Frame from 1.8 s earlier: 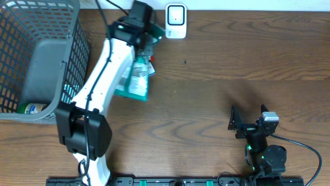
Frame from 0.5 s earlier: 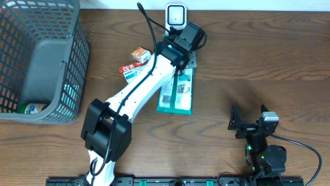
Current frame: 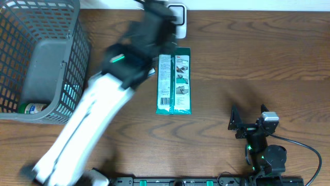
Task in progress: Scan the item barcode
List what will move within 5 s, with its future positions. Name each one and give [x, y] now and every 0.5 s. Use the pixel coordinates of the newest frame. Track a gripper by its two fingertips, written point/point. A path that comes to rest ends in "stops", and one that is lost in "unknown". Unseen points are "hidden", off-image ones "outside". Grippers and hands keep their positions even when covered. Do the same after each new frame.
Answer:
robot's left gripper: [138, 25]/[165, 27] outside/[19, 34] [6, 77]/[31, 65] [16, 94]/[32, 75] [17, 108]/[27, 88] [29, 117]/[37, 97] [36, 116]/[42, 96] [38, 111]/[44, 90] [37, 109]/[43, 89] [39, 110]/[45, 92] [39, 109]/[44, 94]

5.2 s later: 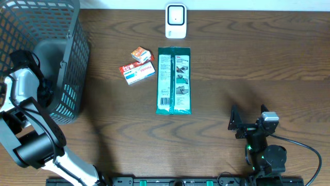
jar with green lid: hidden hidden hidden [5, 24] [43, 41] [81, 59] [119, 76] [117, 81] [116, 83] stops
robot's left gripper: [39, 109]/[45, 94] [41, 108]/[46, 92] [31, 88]/[38, 70] [11, 49]/[28, 31] [92, 47]/[115, 44] [126, 74]/[142, 75] [110, 81]/[126, 80] [108, 88]/[124, 85] [108, 91]/[127, 87] [94, 59]/[119, 54] [1, 64]/[39, 50]

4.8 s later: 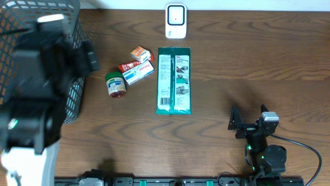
light teal wipes pack: [66, 98] [66, 98] [66, 98] [66, 98] [66, 98] [66, 98] [56, 92] [55, 81] [89, 74] [123, 67] [138, 74]
robot's left gripper: [46, 52]/[80, 46] outside/[10, 65] [21, 87]/[47, 76] [42, 97]/[64, 88] [52, 97]/[73, 90] [65, 94]/[69, 93] [63, 92]/[65, 91] [16, 58]/[18, 58] [32, 45]/[34, 45] [117, 54]/[118, 54] [150, 70]/[151, 70]

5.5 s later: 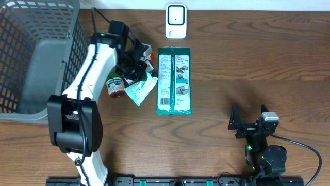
light teal wipes pack: [141, 89] [145, 95] stops
robot's left gripper: [145, 78]/[145, 79] [138, 82]/[152, 86] [116, 59]/[138, 70] [90, 82]/[119, 97] [89, 85]/[119, 100] stops
robot's right gripper: [234, 105]/[260, 105] [234, 105]/[260, 105] [234, 105]/[260, 105] [234, 105]/[260, 105] [217, 114]/[230, 110] [211, 120]/[223, 112] [208, 101]/[225, 95] [175, 96]/[195, 87] [177, 96]/[196, 91] [174, 90]/[190, 87] [176, 85]/[187, 84]

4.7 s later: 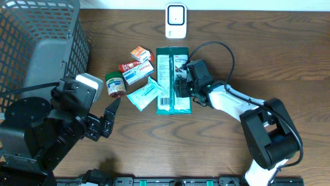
green 3M gloves packet: [173, 80] [169, 77] [170, 79] [181, 69] [194, 41] [205, 15] [180, 18] [175, 8] [178, 6] [181, 5] [187, 4]
red stick sachet: [136, 63] [132, 63] [129, 64] stops
robot's right gripper: [175, 87]/[189, 86] [177, 80]/[184, 79] [180, 82]/[180, 82] [192, 70]/[192, 70] [196, 64]/[196, 64] [211, 0]/[211, 0] [173, 8]/[173, 8] outside outside outside outside

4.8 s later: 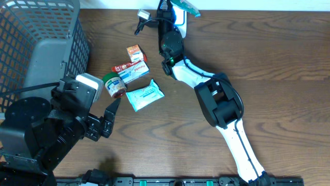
green 3M gloves packet: [183, 4] [193, 5] [203, 5] [235, 8] [256, 13] [240, 16] [226, 28] [277, 45] [299, 113] [303, 114] [303, 114]
robot's right gripper: outside outside outside outside outside outside [225, 3]/[225, 3] [296, 36]/[296, 36] [299, 75]/[299, 75] [291, 71]/[291, 71] [196, 65]/[212, 56]

